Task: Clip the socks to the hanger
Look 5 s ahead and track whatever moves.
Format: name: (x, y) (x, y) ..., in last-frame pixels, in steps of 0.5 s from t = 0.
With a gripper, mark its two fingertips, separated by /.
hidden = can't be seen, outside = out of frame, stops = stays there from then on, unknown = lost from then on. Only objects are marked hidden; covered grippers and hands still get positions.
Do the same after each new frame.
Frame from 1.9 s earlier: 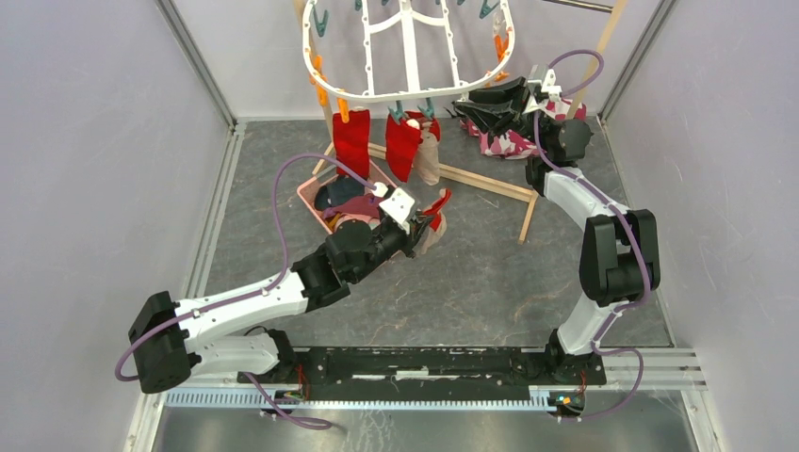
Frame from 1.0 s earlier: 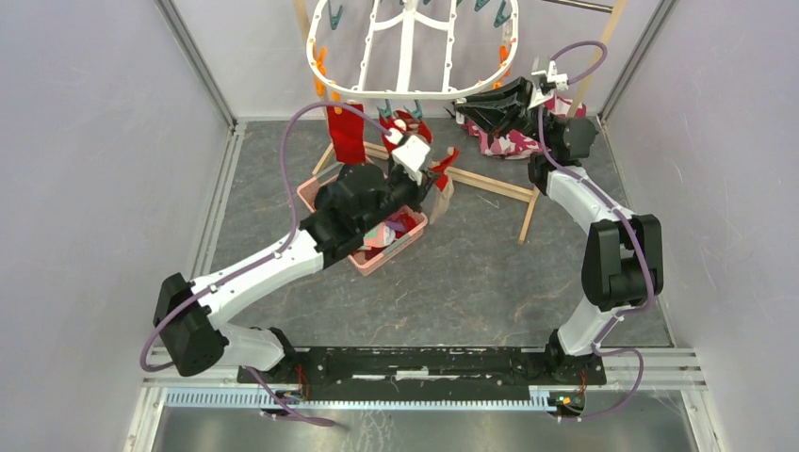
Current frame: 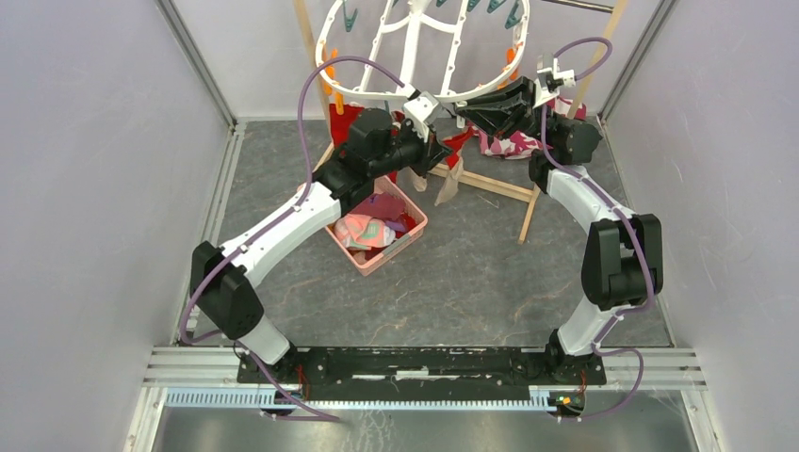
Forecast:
robot's left gripper: (452, 150)/(452, 150) (456, 143)/(456, 143) (456, 143)/(456, 143) (453, 146)/(453, 146) (451, 146)/(451, 146) (450, 142)/(450, 142) (451, 141)/(451, 141) (450, 138)/(450, 138) (453, 135)/(453, 135) stops

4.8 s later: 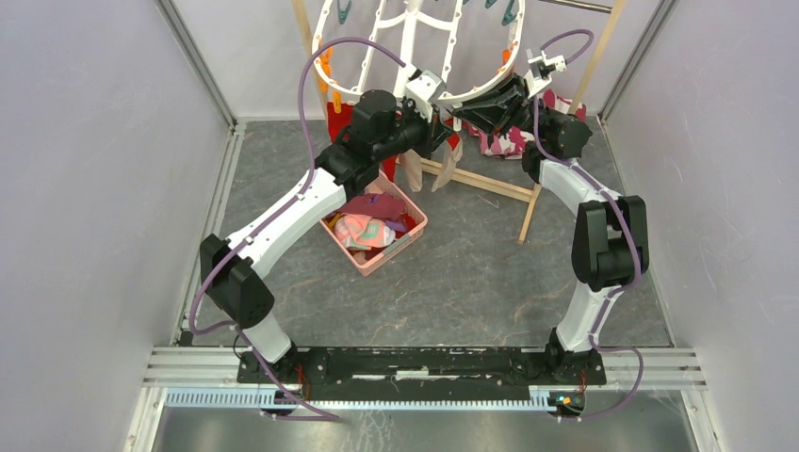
beige sock with red cuff: (448, 156) (447, 155) (446, 153) (445, 141) (453, 144) (450, 141) (455, 142) (457, 138) (458, 138) (460, 136) (463, 132)
white round clip hanger: (418, 27) (410, 27) (404, 26) (401, 25) stops
red sock: (343, 136) (338, 135) (338, 133) (341, 126) (346, 139) (348, 139) (350, 143) (354, 143) (356, 146) (358, 147) (363, 146)
red sock with white pompom: (390, 145) (387, 144) (390, 145) (392, 140) (395, 148) (397, 143) (400, 146) (403, 145) (405, 146) (408, 147) (412, 145)
robot's left gripper: (454, 131)/(454, 131) (454, 130)/(454, 130) (439, 131)/(449, 139) (406, 153)/(427, 168) (367, 202)/(394, 210) (348, 219)/(374, 216) (360, 217)/(381, 211) (356, 227)/(372, 220) (353, 225)/(370, 217) (349, 216)/(360, 212) (367, 219)/(374, 210)
robot's right gripper: (452, 111)/(452, 106) (449, 123)/(448, 106) (450, 133)/(454, 104) (467, 159)/(477, 129) (503, 205)/(520, 174) (513, 220)/(534, 189) (512, 174)/(531, 140) (495, 122)/(514, 86) (482, 145)/(493, 116) (487, 221)/(494, 200) (497, 232)/(507, 212)

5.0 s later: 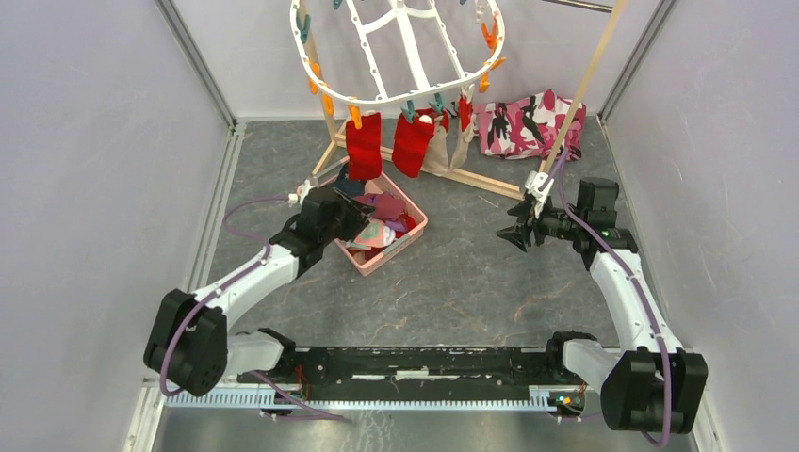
beige sock with red cuff: (463, 132) (462, 132) (466, 127) (465, 127) (466, 127) (467, 125) (469, 122) (471, 120) stops
maroon sock with orange cuff: (375, 207) (375, 207) (373, 207) (364, 208) (360, 210) (373, 225) (374, 240) (376, 251) (422, 257) (453, 256) (455, 249)
red sock: (363, 146) (362, 151) (368, 149) (364, 153) (362, 159) (371, 168) (380, 161) (393, 140) (398, 148) (402, 152) (398, 155)
red sock with white pompom: (412, 145) (411, 148) (417, 142) (417, 142) (419, 142) (422, 142) (426, 144) (430, 144) (434, 141) stops
robot's left gripper: (367, 219)/(374, 209) (372, 218)/(377, 207) (376, 216)/(379, 208) (371, 198)/(371, 198) (360, 187)/(360, 187) (364, 208)/(364, 208) (373, 225)/(373, 225) (369, 243)/(369, 243) (403, 238)/(403, 238) (452, 249)/(452, 249) (445, 240)/(453, 244)
robot's right gripper: (497, 232)/(507, 212) (498, 230)/(508, 210) (498, 229)/(508, 209) (499, 229)/(509, 209) (496, 231)/(506, 210) (495, 233)/(503, 211) (493, 237)/(501, 214) (493, 239)/(500, 215) (482, 250)/(483, 223) (463, 271)/(456, 241) (456, 250)/(456, 250)

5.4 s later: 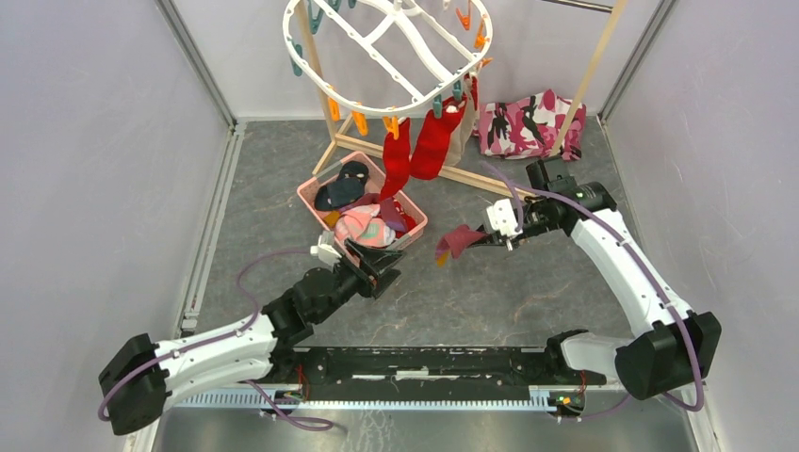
maroon sock with orange cuff: (457, 242) (457, 235) (455, 235) (454, 236) (447, 250) (440, 259) (435, 256) (436, 255) (439, 263) (442, 272) (444, 277)
robot's left gripper: (399, 268)/(403, 252) (426, 264)/(425, 237) (442, 259)/(439, 231) (442, 258)/(438, 232) (438, 246)/(437, 244) (421, 231)/(421, 231) (421, 247)/(421, 247) (438, 245)/(438, 245) (443, 248)/(443, 248) (435, 248)/(440, 256) (408, 238)/(429, 266)
robot's right gripper: (464, 242)/(464, 242) (463, 232)/(463, 232) (462, 234)/(462, 234) (461, 232)/(461, 232) (461, 240)/(461, 240) (476, 274)/(464, 244) (464, 260)/(458, 227) (451, 263)/(444, 236) (443, 250)/(443, 250) (445, 256)/(445, 256) (447, 259)/(447, 259)

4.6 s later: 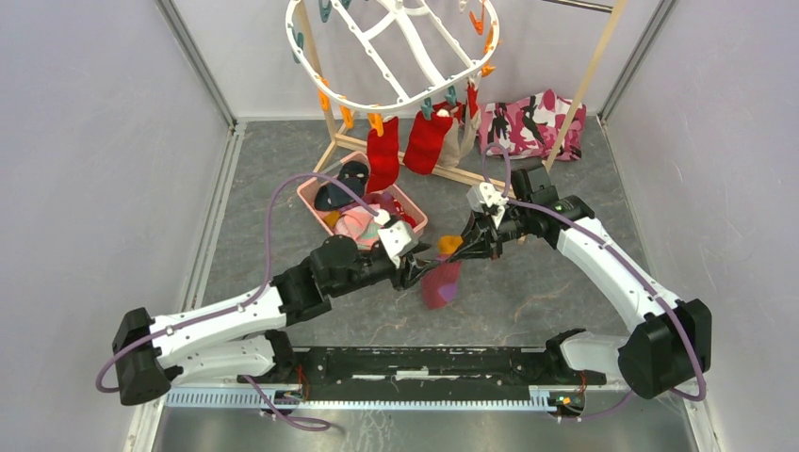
beige sock with red cuff: (469, 119) (469, 120) (468, 121) (468, 123) (467, 125) (466, 127) (464, 129) (463, 130) (463, 132) stops
maroon sock with orange cuff: (442, 275) (445, 277) (447, 280) (450, 277) (452, 275) (452, 274) (452, 273) (454, 276) (435, 270) (410, 262) (389, 259)
red sock: (382, 155) (380, 154) (378, 154) (376, 153) (373, 152) (371, 152) (369, 152) (366, 151) stops
red sock with white pompom: (426, 141) (424, 142) (423, 142) (422, 143) (421, 143) (418, 145) (416, 146) (414, 146) (413, 145) stops
robot's left gripper: (432, 246)/(440, 260) (405, 238)/(426, 265) (394, 230)/(412, 243) (406, 225)/(415, 234) (415, 227)/(421, 238) (427, 230)/(434, 246) (458, 248)/(460, 256) (465, 249)/(465, 249) (431, 249)/(431, 249) (389, 231)/(389, 231) (370, 227)/(370, 227)
robot's right gripper: (446, 257)/(446, 257) (448, 260)/(448, 260) (458, 258)/(458, 258) (463, 254)/(463, 254) (464, 253)/(464, 253) (463, 255)/(463, 255) (462, 254)/(462, 254) (463, 258)/(462, 252) (477, 243)/(469, 208) (432, 146)/(430, 108) (384, 110)/(388, 82)

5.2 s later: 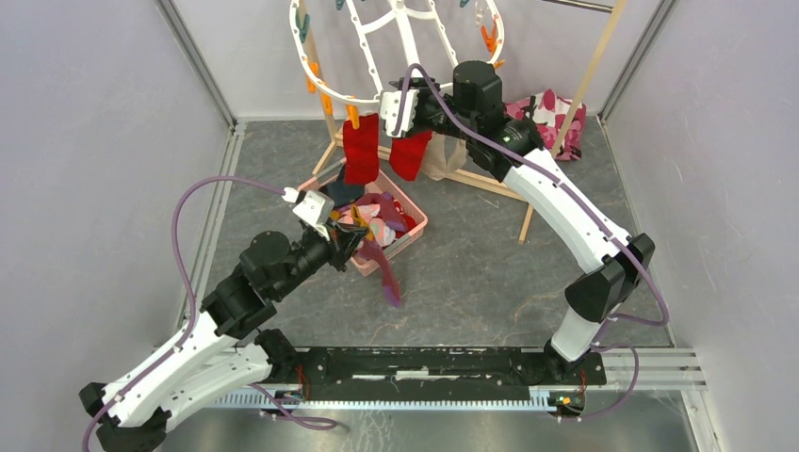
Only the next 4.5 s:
beige sock with red cuff: (457, 135) (459, 132) (472, 120) (472, 105) (476, 110) (475, 118) (481, 114) (499, 96) (495, 97) (487, 105)
white round clip hanger: (397, 27) (398, 28) (399, 32) (388, 45) (394, 41) (398, 34) (406, 32) (420, 31) (425, 47) (426, 67)
red sock: (361, 149) (364, 147) (392, 151) (440, 160) (425, 161) (409, 153) (422, 138) (450, 133) (451, 154) (443, 189)
red sock with white pompom: (408, 146) (412, 143) (437, 138) (461, 130) (450, 135) (446, 134) (448, 134) (484, 117) (485, 116) (481, 134)
robot's right gripper: (386, 108)/(390, 83) (400, 106)/(403, 90) (439, 96)/(441, 86) (489, 78)/(493, 69) (437, 127)/(441, 88) (383, 127)/(382, 100) (415, 107)/(417, 92) (456, 98)/(459, 85) (462, 125)/(466, 98) (470, 169)/(470, 131)

